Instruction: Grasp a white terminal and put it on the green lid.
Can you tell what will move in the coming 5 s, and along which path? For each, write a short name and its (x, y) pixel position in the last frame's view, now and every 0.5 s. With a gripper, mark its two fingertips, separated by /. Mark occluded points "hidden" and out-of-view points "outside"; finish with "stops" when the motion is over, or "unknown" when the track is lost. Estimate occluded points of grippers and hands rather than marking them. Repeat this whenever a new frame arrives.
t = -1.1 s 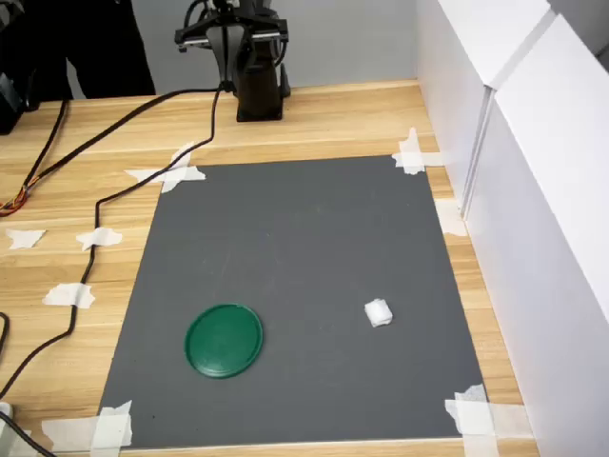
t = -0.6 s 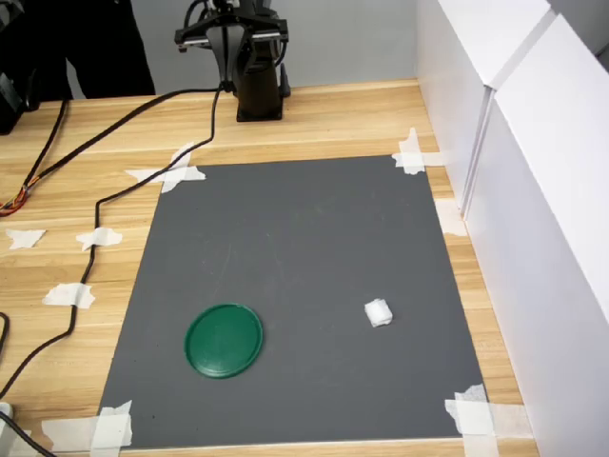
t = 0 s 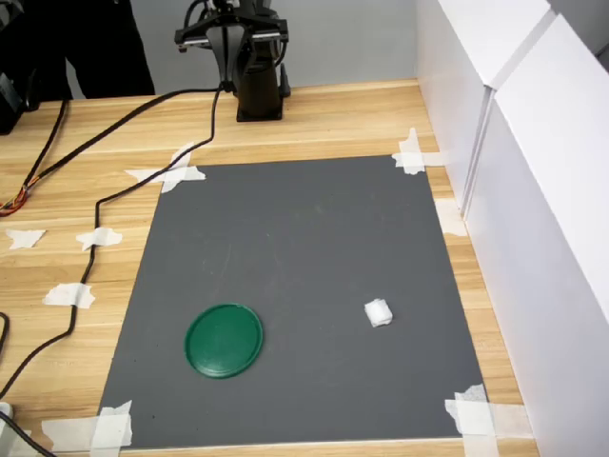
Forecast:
gripper: (233, 93)/(233, 93) (233, 93)/(233, 93) (225, 75)/(225, 75) (221, 99)/(221, 99) (237, 144)/(228, 145) (310, 187)/(245, 203) (407, 252)/(342, 271) (410, 288)/(347, 303) (412, 303)/(352, 319) (404, 308)/(357, 319) (392, 310)/(368, 315)

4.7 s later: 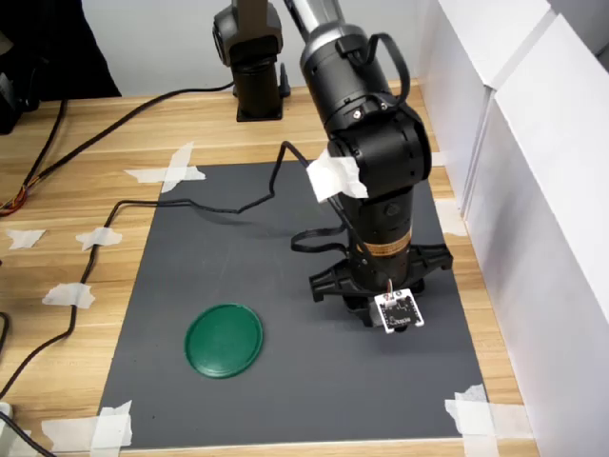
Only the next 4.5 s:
white terminal: (380, 312) hidden hidden (217, 314) (218, 322) (219, 330) stops
gripper: (399, 308)/(361, 317) (383, 312)/(358, 317) (295, 304)/(267, 306) (233, 315)/(207, 316) (234, 330)/(208, 333) (246, 332)/(195, 338) (195, 287)/(178, 287) (180, 120)/(180, 120) (219, 117)/(219, 117) unknown

